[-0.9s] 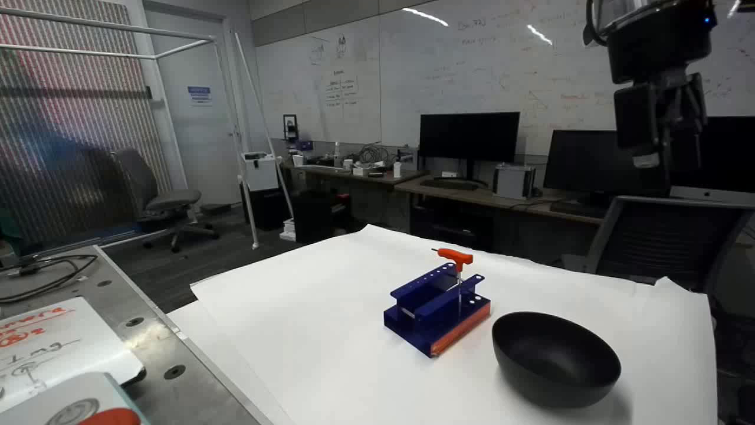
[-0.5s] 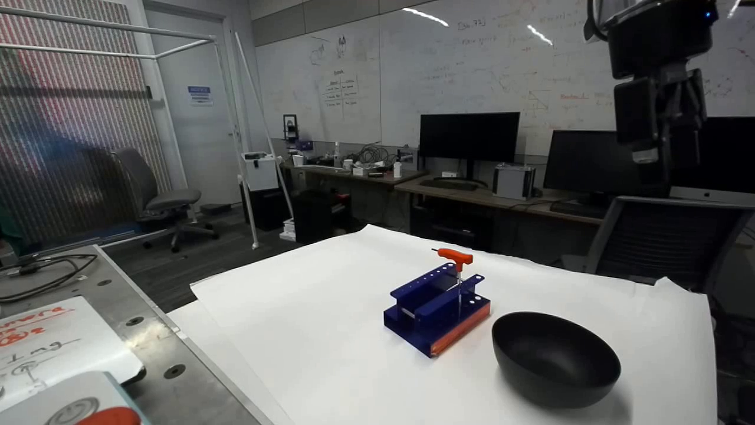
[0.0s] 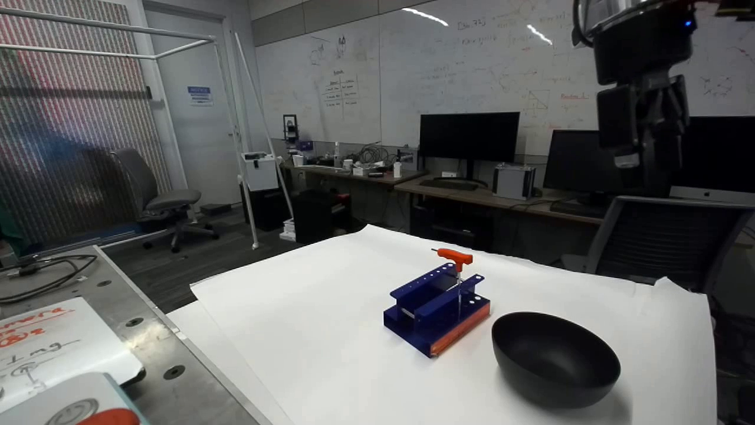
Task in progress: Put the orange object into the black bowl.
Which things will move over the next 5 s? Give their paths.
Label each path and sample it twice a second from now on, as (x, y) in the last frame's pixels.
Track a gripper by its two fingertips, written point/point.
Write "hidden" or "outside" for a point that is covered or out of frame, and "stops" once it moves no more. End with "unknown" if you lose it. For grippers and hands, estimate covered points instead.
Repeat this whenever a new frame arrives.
orange T-handle hex key: (458, 276) (458, 276) (458, 276) (458, 276) (457, 277) (457, 278) (488, 236) (517, 235) (533, 289) (540, 322) (518, 331)
gripper: (666, 171)/(634, 189) (521, 205)/(483, 223) (466, 223)/(429, 238) (464, 237)/(428, 250) (465, 255)/(436, 265) (457, 262)/(449, 265) (466, 220)/(456, 222) (522, 195)/(511, 198) (526, 270)/(515, 273) (534, 304)/(523, 308) (543, 327)/(517, 337)

